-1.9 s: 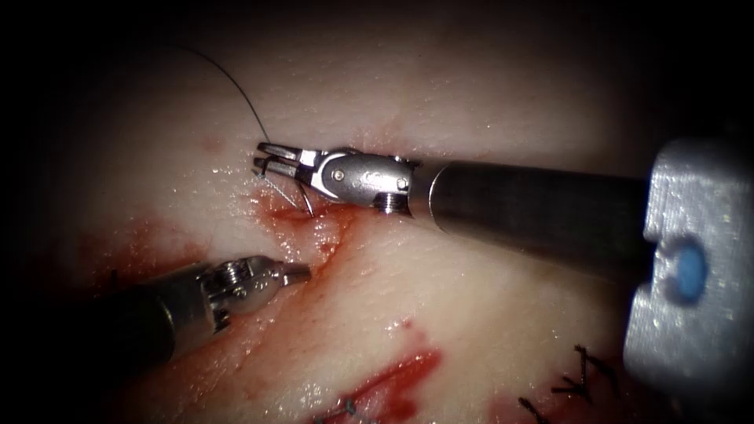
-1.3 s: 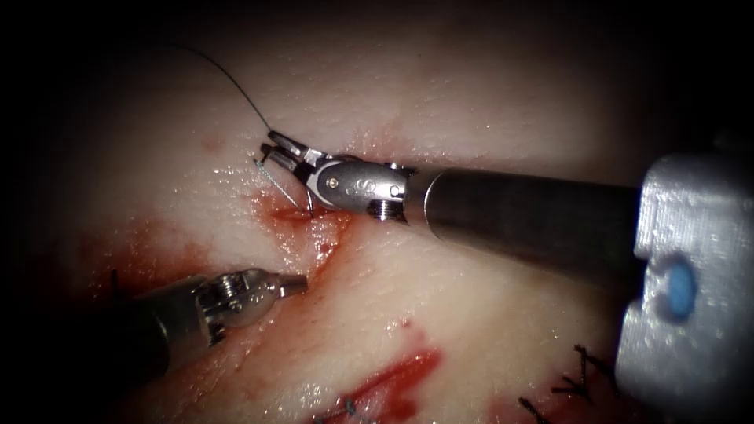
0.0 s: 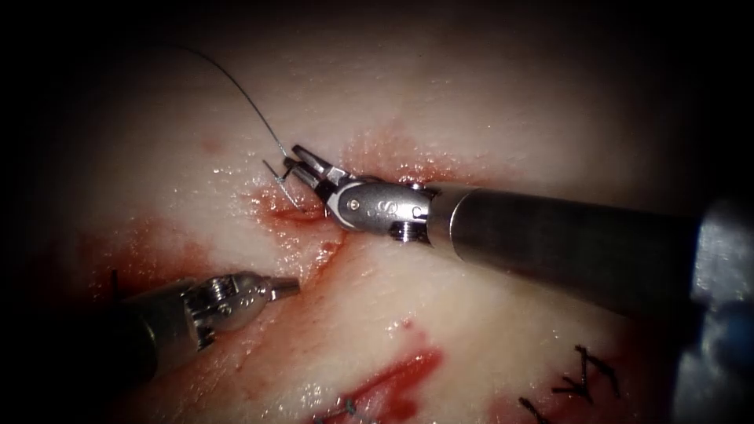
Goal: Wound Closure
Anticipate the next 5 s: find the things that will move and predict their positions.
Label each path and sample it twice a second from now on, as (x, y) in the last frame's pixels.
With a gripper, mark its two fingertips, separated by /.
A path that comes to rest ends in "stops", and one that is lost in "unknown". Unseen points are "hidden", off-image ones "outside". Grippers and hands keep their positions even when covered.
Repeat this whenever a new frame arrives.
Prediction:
curved suture needle: (310, 181) (330, 143) (335, 150) (335, 175) (331, 198) (330, 208) (333, 215) (329, 216) (324, 215) (327, 215) (334, 214)
left gripper: (298, 281)/(299, 290) (302, 278)/(302, 286) (306, 217)/(317, 246) (330, 214)/(344, 256) (322, 188)/(347, 252) (329, 192)/(349, 242) (337, 202)/(343, 220) (334, 205)/(336, 215) (332, 204)/(334, 214) (334, 203)/(336, 213) (341, 201)/(343, 211)
right gripper: (293, 147)/(285, 161) (318, 90)/(307, 102) (323, 95)/(313, 110) (320, 121)/(311, 136) (314, 140)/(305, 156) (308, 148)/(300, 165) (309, 154)/(301, 172) (304, 144)/(292, 179) (311, 132)/(291, 193) (339, 139)/(325, 199) (352, 134)/(345, 194)

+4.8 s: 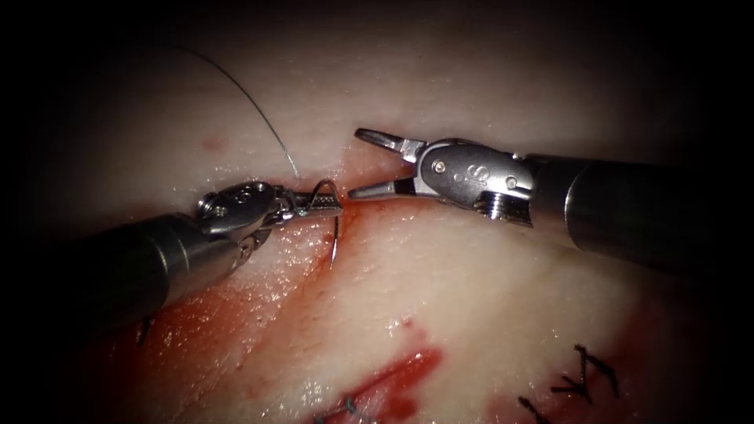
curved suture needle: (332, 214) (337, 214) (341, 213) (345, 212) (344, 212) (344, 212) (345, 199) (349, 168) (358, 162) (366, 163) (353, 163)
left gripper: (339, 201)/(342, 211) (343, 200)/(346, 210) (347, 199)/(350, 210) (350, 198)/(353, 209) (350, 197)/(353, 207) (351, 196)/(355, 206) (344, 189)/(356, 211) (325, 176)/(359, 228) (325, 192)/(345, 226) (322, 210)/(324, 218) (299, 208)/(302, 216)
right gripper: (356, 133)/(349, 194) (346, 136)/(339, 193) (336, 140)/(329, 192) (328, 142)/(323, 191) (328, 143)/(323, 191) (324, 153)/(320, 190) (327, 154)/(323, 173) (338, 127)/(334, 144) (350, 121)/(345, 138) (359, 121)/(353, 139) (346, 119)/(341, 137)

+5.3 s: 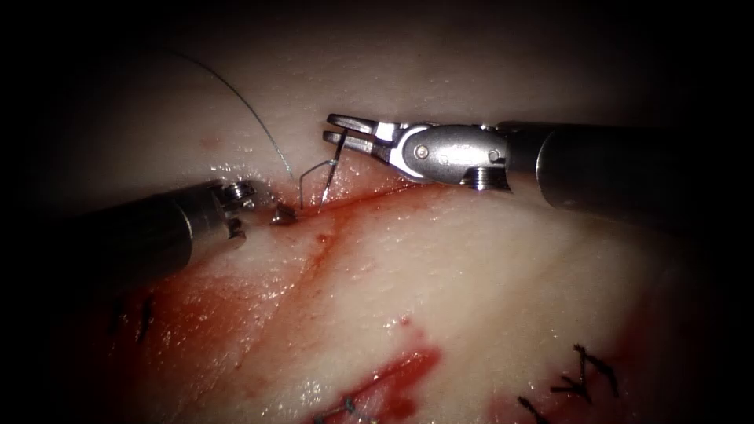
curved suture needle: (335, 163) (317, 172) (302, 188) (290, 200) (290, 200) (291, 196) (294, 196) (297, 200) stops
left gripper: (292, 210)/(295, 219) (289, 204)/(293, 236) (287, 205)/(288, 236) (285, 208)/(284, 237) (282, 224)/(285, 243) (288, 257)/(291, 269) (305, 274)/(307, 282) (304, 276)/(306, 284) (303, 278)/(304, 286) (299, 279)/(300, 288) (295, 283)/(295, 291)
right gripper: (329, 118)/(324, 135) (309, 130)/(304, 146) (291, 150)/(288, 166) (277, 167)/(276, 183) (278, 166)/(277, 181) (278, 160)/(277, 177) (279, 159)/(277, 177) (281, 159)/(280, 176) (283, 159)/(282, 176) (283, 162)/(282, 176) (282, 165)/(281, 179)

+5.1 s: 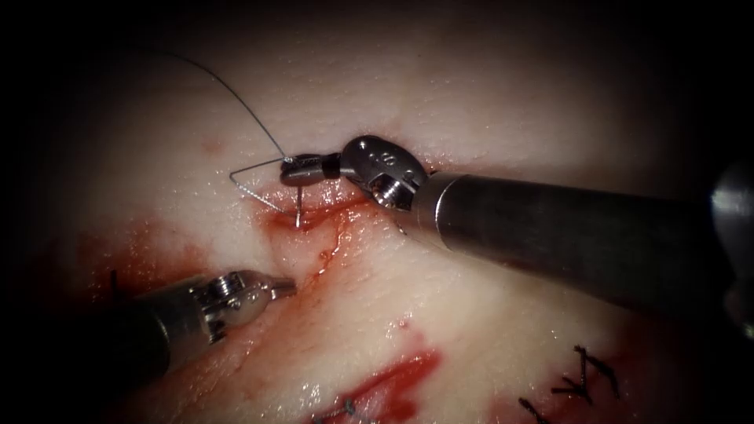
curved suture needle: (297, 205) (296, 207) (289, 217) (289, 237) (290, 244) (295, 237) (305, 214) (306, 211) (300, 236) (291, 268) (293, 323)
thin suture thread: (259, 124) (259, 124) (257, 124) (258, 128) (262, 128) (266, 128) (272, 126) (272, 126) (272, 127) stops
left gripper: (295, 284)/(295, 292) (292, 284)/(292, 293) (253, 299)/(254, 308) (252, 294)/(253, 303) (261, 286)/(262, 295) (270, 274)/(271, 289) (279, 258)/(280, 286) (302, 245)/(302, 276) (305, 270)/(305, 294) (302, 304)/(302, 321) (303, 367)/(301, 385)
right gripper: (282, 166)/(280, 179) (280, 172)/(279, 184) (271, 186)/(270, 198) (271, 212)/(270, 224) (275, 216)/(275, 233) (293, 203)/(295, 226) (329, 169)/(332, 199) (332, 171)/(336, 202) (333, 172)/(338, 204) (334, 173)/(340, 205) (335, 186)/(337, 207)

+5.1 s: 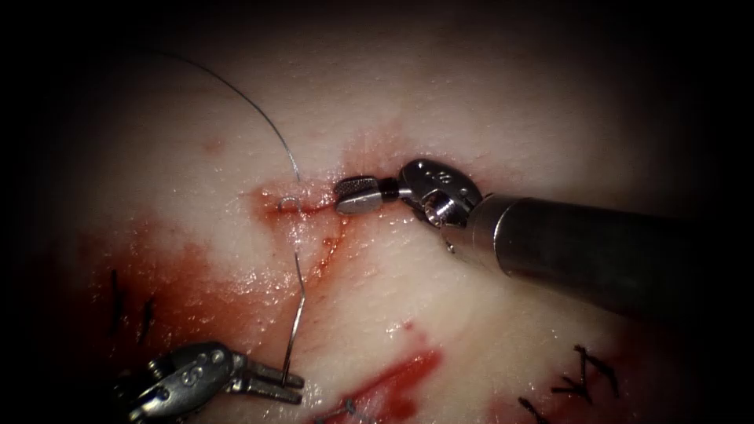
curved suture needle: (293, 336) (280, 309) (267, 313) (245, 311) (191, 293) (115, 291) (39, 267) (54, 256) (91, 221) (96, 218) (27, 193)
thin suture thread: (277, 132) (260, 122) (259, 124) (263, 132) (285, 165) (273, 178) (242, 171) (242, 171) (256, 212) (247, 211) (235, 190)
left gripper: (303, 382)/(300, 399) (285, 383)/(284, 403) (271, 389)/(270, 409) (248, 388)/(249, 408) (199, 369)/(204, 389) (121, 356)/(132, 375) (44, 316)/(58, 333) (60, 307)/(73, 324) (105, 285)/(118, 300) (111, 280)/(123, 297) (38, 245)/(54, 259)
right gripper: (335, 190)/(336, 207) (300, 225)/(307, 276) (290, 233)/(294, 261) (282, 254)/(283, 265) (275, 328)/(277, 339) (264, 329)/(271, 361) (280, 245)/(290, 305) (272, 236)/(272, 246) (280, 314)/(281, 325) (234, 358)/(248, 407) (265, 281)/(276, 344)

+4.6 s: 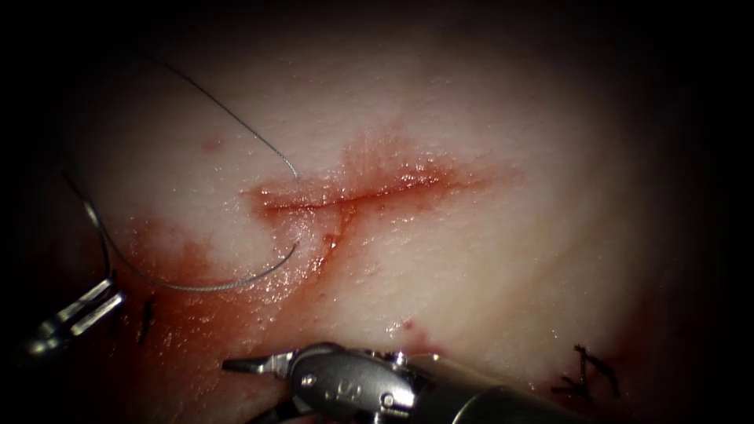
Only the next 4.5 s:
curved suture needle: (95, 219) (9, 186) (41, 189) (73, 193) (97, 195) stops
thin suture thread: (244, 208) (233, 185) (238, 196) (243, 208) (246, 221) (248, 244) (249, 263) (252, 266) (255, 269) (257, 271)
left gripper: (111, 280)/(123, 297) (20, 236)/(36, 250) (57, 241)/(72, 255) (95, 246)/(108, 261) (124, 249)/(135, 265) (117, 248)/(128, 263) (112, 247)/(123, 262) (115, 247)/(126, 262) stops
right gripper: (223, 365)/(239, 422) (276, 260)/(285, 324) (281, 276)/(287, 321) (286, 292)/(289, 318) (285, 306)/(288, 322) (264, 312)/(273, 354) (249, 315)/(262, 375) (261, 306)/(270, 349) (274, 298)/(278, 323) (284, 291)/(285, 302)

